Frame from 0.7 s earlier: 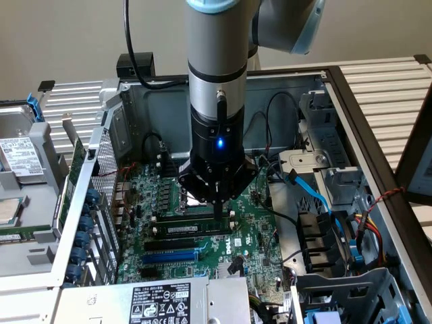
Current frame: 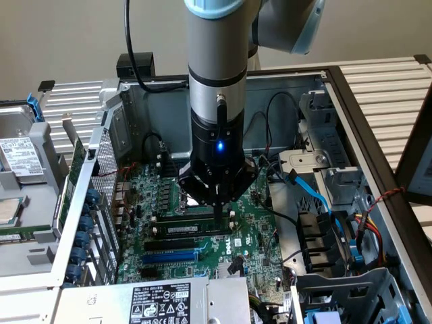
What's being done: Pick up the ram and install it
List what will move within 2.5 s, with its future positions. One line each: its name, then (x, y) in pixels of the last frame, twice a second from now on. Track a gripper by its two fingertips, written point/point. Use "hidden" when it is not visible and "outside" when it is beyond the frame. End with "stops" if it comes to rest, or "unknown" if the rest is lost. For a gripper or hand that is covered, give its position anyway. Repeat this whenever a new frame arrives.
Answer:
black robot gripper: (218, 223)/(218, 220) (215, 218)/(215, 215) (212, 213)/(212, 210) (205, 211)/(205, 208) (197, 210)/(197, 207) (192, 210)/(192, 207)

